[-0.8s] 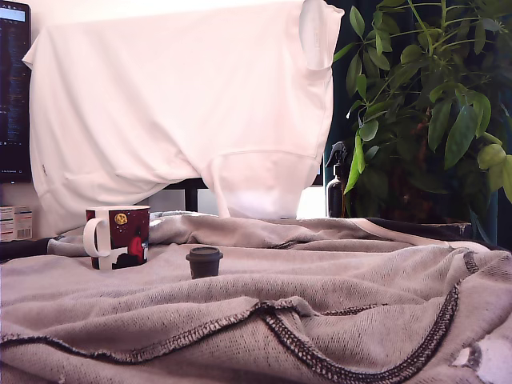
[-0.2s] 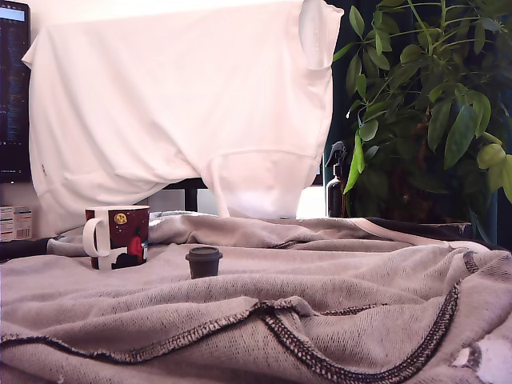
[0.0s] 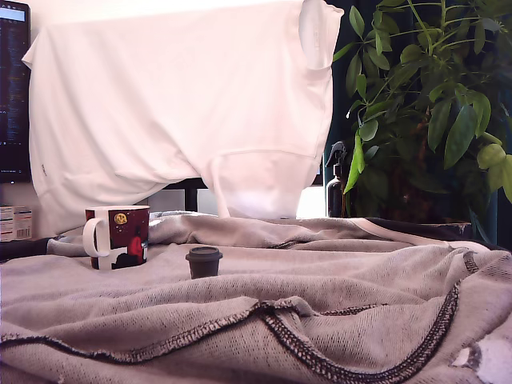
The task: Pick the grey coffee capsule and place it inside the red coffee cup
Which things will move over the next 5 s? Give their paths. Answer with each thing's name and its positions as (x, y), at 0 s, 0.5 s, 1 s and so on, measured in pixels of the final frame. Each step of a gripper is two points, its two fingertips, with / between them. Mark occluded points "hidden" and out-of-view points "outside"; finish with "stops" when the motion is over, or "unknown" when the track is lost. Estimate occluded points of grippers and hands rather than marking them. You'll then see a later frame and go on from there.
grey coffee capsule: (204, 263) (204, 263) (204, 263) (204, 263) (204, 263) (205, 262) (198, 234) (162, 191) (113, 184) hidden hidden
gripper: outside (49, 160)/(59, 155) (123, 208)/(153, 202) (177, 247)/(219, 243) (199, 264)/(240, 261) (208, 274)/(232, 273) (220, 241)/(236, 239) (160, 187)/(175, 184) (119, 185)/(134, 181) (108, 199)/(138, 192) (43, 112)/(59, 108)

